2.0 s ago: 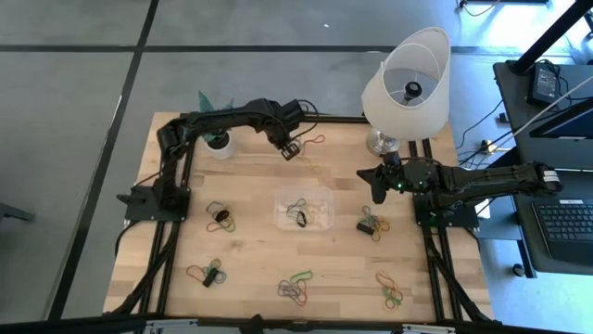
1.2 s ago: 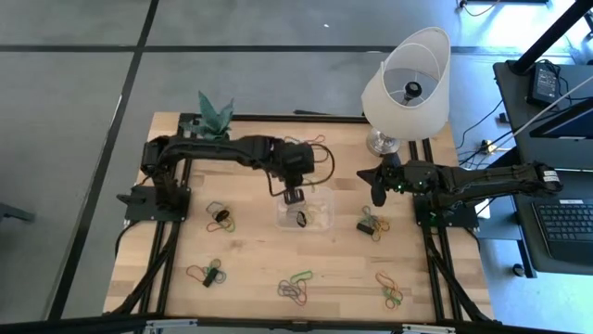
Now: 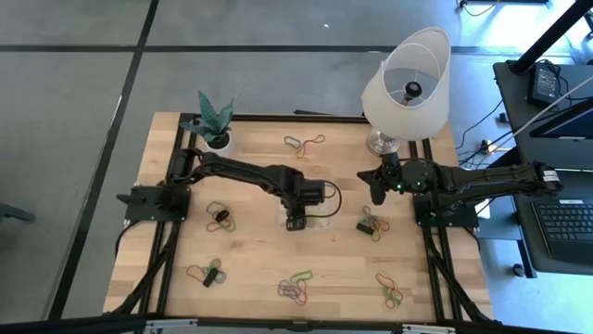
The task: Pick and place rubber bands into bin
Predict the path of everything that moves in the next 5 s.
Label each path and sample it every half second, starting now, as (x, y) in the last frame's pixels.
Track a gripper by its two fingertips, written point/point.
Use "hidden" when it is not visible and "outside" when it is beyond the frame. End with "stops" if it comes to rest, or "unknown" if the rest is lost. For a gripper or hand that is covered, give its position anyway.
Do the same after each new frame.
robot's left gripper: (300, 206)/(300, 211) (297, 198)/(299, 203) (278, 182)/(278, 182) (251, 198)/(251, 198) (240, 201)/(240, 201) stops
robot's right gripper: (357, 175)/(357, 174) (357, 175)/(357, 174) (356, 173)/(356, 173) (355, 173)/(355, 173) (367, 189)/(367, 189) (387, 216)/(389, 214) (385, 220)/(390, 218) (386, 220)/(391, 219) (387, 220)/(387, 220) (389, 204)/(389, 204) (390, 196)/(390, 196)

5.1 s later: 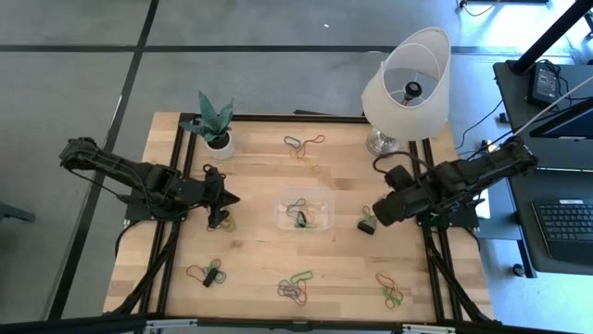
robot's left gripper: (240, 200)/(240, 200) (240, 199)/(240, 199) (240, 199)/(240, 199) (240, 199)/(240, 200) (240, 200)/(240, 200) (240, 201)/(240, 201) (240, 204)/(240, 204) (239, 205)/(239, 205) (239, 205)/(239, 205) (241, 213)/(241, 213) (243, 229)/(243, 229)
robot's right gripper: (386, 203)/(386, 203) (386, 204)/(386, 204) (378, 206)/(378, 206) (345, 194)/(345, 194) (316, 199)/(316, 199) (310, 209)/(310, 209) (307, 212)/(307, 212) (305, 215)/(307, 213) (307, 209)/(311, 206) (331, 205)/(332, 203) (357, 214)/(357, 214)

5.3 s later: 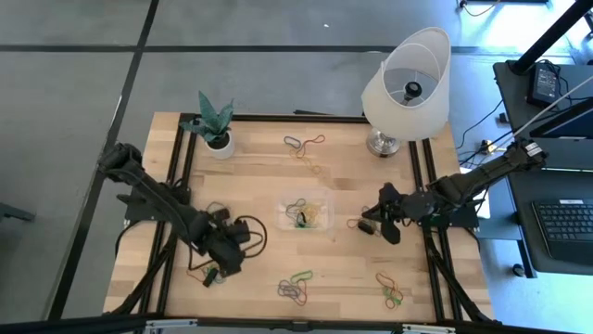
robot's left gripper: (237, 246)/(238, 247) (227, 263)/(226, 267) (225, 270)/(221, 277) (222, 274)/(221, 277) (225, 271)/(225, 271) (236, 268)/(236, 268) (251, 240)/(251, 240) (291, 195)/(291, 195) (301, 201)/(301, 201) (297, 208)/(297, 212) (297, 200)/(298, 207)

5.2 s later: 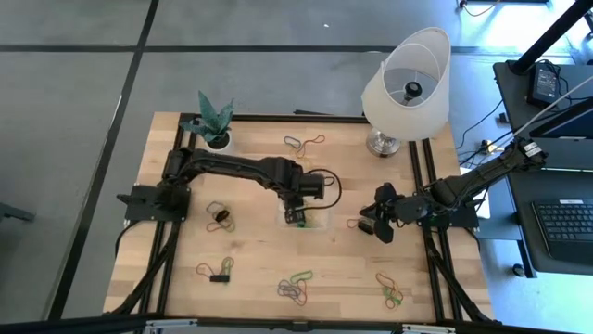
robot's left gripper: (295, 193)/(296, 200) (282, 204)/(282, 204) (247, 213)/(247, 213) (236, 215)/(236, 215) stops
robot's right gripper: (360, 215)/(360, 214) (351, 217)/(351, 216) (317, 229)/(317, 229) (302, 256)/(302, 256) (308, 282)/(308, 281) (311, 289)/(311, 288) (303, 297)/(305, 291) (305, 296)/(307, 290) (316, 290)/(316, 290) (309, 271)/(309, 271) (303, 218)/(303, 218)

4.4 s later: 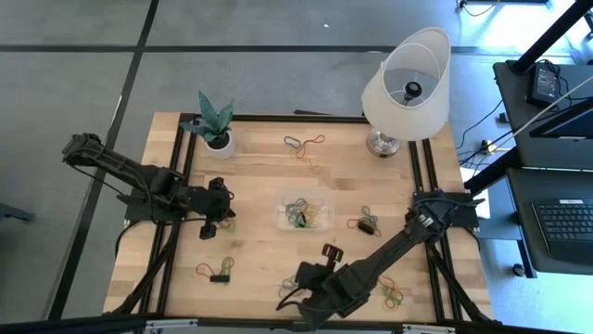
robot's left gripper: (235, 216)/(235, 216) (235, 217)/(235, 217) (235, 217)/(235, 217) (237, 210)/(237, 210) (237, 211)/(237, 211) (238, 210)/(238, 210) (248, 201)/(248, 201) (241, 201)/(241, 201) (230, 207)/(232, 209) (218, 211)/(224, 218) (218, 214)/(222, 222)
robot's right gripper: (311, 277)/(311, 276) (305, 228)/(305, 228) (300, 205)/(300, 205) (300, 215)/(300, 214) (302, 214)/(303, 208) (312, 208)/(312, 203) (351, 200)/(351, 199) (360, 203)/(360, 202) stops

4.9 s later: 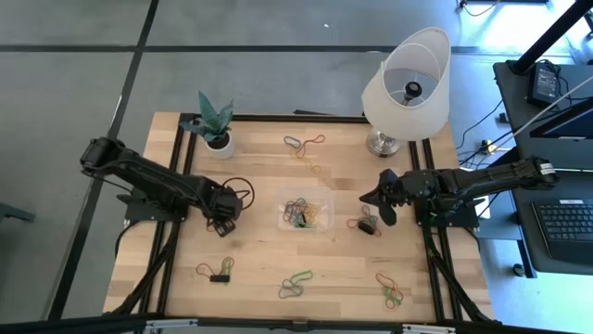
robot's left gripper: (218, 214)/(223, 222) (223, 222)/(223, 222) (230, 205)/(230, 205) (231, 204)/(231, 204) (266, 192)/(266, 192) (301, 198)/(301, 198) (300, 203)/(301, 206) (299, 197)/(300, 202) (282, 184)/(282, 184) (245, 185)/(245, 185) (234, 179)/(234, 179)
robot's right gripper: (360, 200)/(360, 199) (360, 198)/(360, 198) (360, 198)/(360, 198) (360, 198)/(360, 198) (359, 199)/(359, 198) (358, 200)/(358, 200) (358, 200)/(358, 200) (358, 200)/(358, 200) (357, 199)/(357, 199) (352, 180)/(352, 180) (362, 189)/(363, 188)

